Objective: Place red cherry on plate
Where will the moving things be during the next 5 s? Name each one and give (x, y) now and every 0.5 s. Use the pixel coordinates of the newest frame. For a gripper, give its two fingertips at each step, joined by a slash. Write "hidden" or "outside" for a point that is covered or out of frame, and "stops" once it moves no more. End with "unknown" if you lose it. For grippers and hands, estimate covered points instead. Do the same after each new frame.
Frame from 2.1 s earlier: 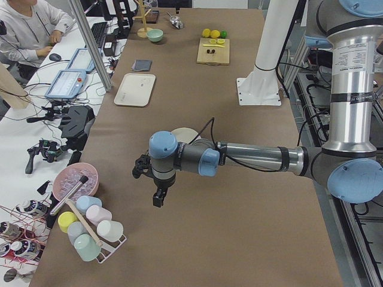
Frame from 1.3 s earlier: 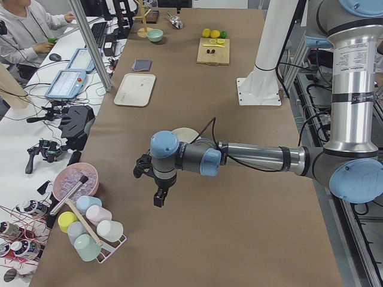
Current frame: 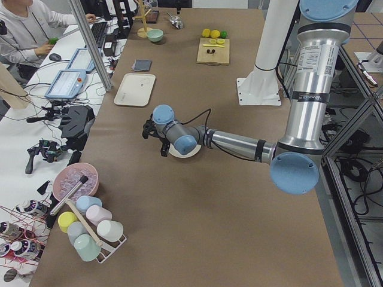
cream round plate: (184, 142) (185, 141) (184, 137) (180, 125) (180, 100) (183, 83) (193, 85) stops
robot's left gripper: (166, 154)/(171, 139) (172, 163)/(176, 149) (174, 153)/(175, 152) (175, 142)/(176, 141) (170, 108)/(170, 107) (187, 94)/(187, 93) (197, 96)/(196, 95) (193, 99)/(192, 90) (177, 111)/(178, 98) (161, 156)/(166, 140) (154, 200)/(162, 180)

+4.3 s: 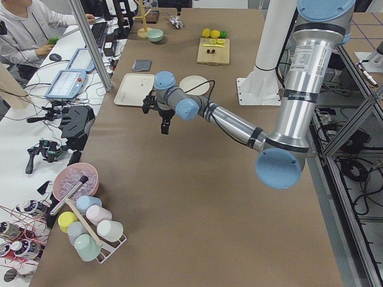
robot's left gripper: (166, 135)/(170, 120) (155, 189)/(162, 171) (154, 203)/(162, 183) (157, 201)/(165, 181) (155, 194)/(163, 175) (154, 189)/(163, 170) stops
robot's right gripper: (180, 18)/(178, 11) (180, 18)/(179, 11) (180, 18)/(179, 12) (186, 29)/(187, 24) (201, 43)/(200, 37) (206, 46)/(204, 40) (207, 49)/(207, 44) (208, 53)/(208, 48) (209, 55)/(208, 49) (209, 55)/(209, 52) (207, 55)/(207, 54)

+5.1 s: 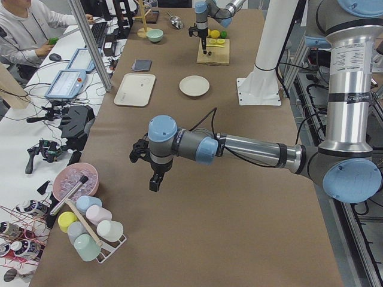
dark red cherry: (205, 53) (202, 58) (198, 64) (195, 70) (195, 79) (196, 85) stops
dark red cherry: (209, 53) (207, 59) (204, 66) (202, 72) (201, 81) (200, 87) stops
robot's left gripper: (157, 189)/(165, 171) (158, 191)/(166, 172) (159, 192)/(167, 173) (160, 193)/(168, 174) (162, 196)/(171, 177) (164, 197)/(172, 178) (164, 197)/(172, 177) (165, 202)/(173, 182) (167, 217)/(174, 195) (172, 229)/(176, 206) (170, 233)/(175, 209)
robot's right gripper: (205, 55)/(205, 54) (195, 51)/(195, 50) (189, 53)/(190, 52) (195, 71)/(196, 69) (196, 81)/(196, 79) (193, 81)/(196, 76) (186, 60)/(188, 53) (181, 29)/(182, 21) (185, 14)/(185, 7) (189, 10)/(188, 5) (188, 10)/(187, 5)

